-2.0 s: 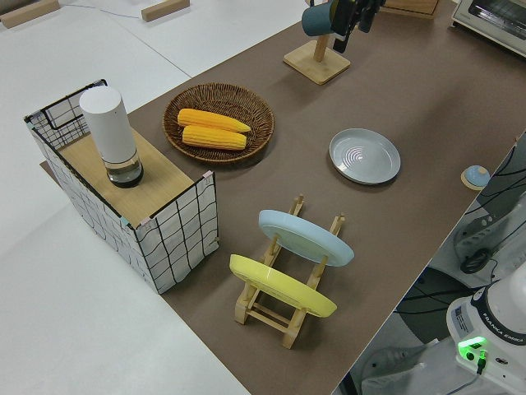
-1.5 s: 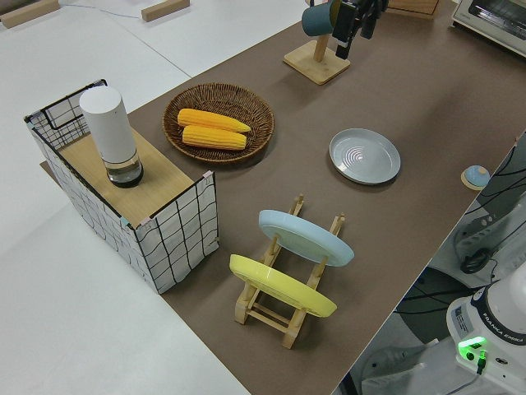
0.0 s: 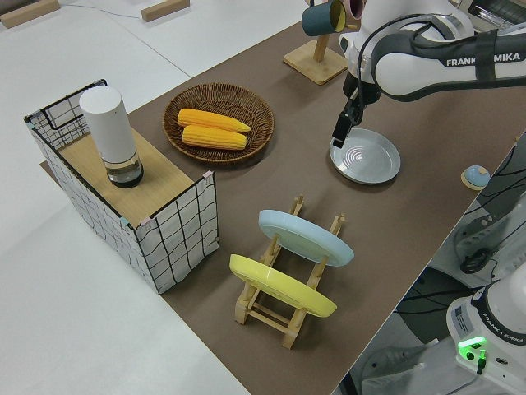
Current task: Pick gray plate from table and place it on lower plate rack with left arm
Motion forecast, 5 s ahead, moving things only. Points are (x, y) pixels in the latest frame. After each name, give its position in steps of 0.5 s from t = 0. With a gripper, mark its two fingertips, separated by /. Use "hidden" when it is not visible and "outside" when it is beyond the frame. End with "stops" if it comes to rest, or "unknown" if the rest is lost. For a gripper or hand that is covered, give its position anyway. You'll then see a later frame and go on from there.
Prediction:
gray plate: (365, 156) (365, 156) (365, 156) (364, 156) (364, 154) (363, 151) (363, 139) (374, 118) (380, 105) (370, 117) (361, 129)
black robot gripper: (337, 146)/(357, 123) (339, 172)/(358, 149) (342, 184)/(358, 163) (345, 184)/(357, 167) (348, 180)/(355, 170) (350, 173)/(353, 167) (352, 154)/(355, 149) (363, 128)/(365, 123) (370, 108)/(372, 103) (363, 107)/(365, 103) (357, 107)/(359, 103)

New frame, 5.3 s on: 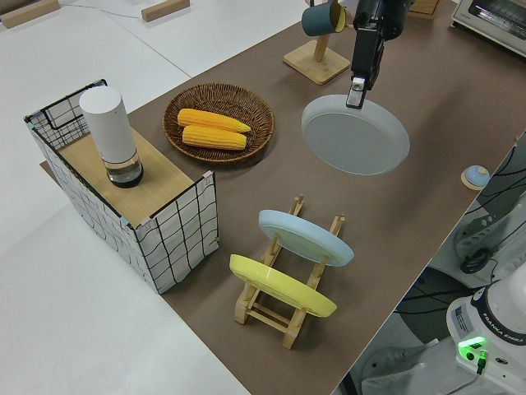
gray plate: (356, 135) (340, 158) (324, 181) (323, 191) (324, 199) stops
black robot gripper: (353, 107)/(356, 103) (339, 134)/(341, 130) (324, 162)/(327, 158) (322, 172)/(325, 167) (322, 179)/(325, 174) (327, 165)/(334, 156) (333, 142)/(346, 130) (340, 120)/(358, 103) (330, 96)/(352, 77) (319, 71)/(346, 52) (311, 53)/(341, 33)

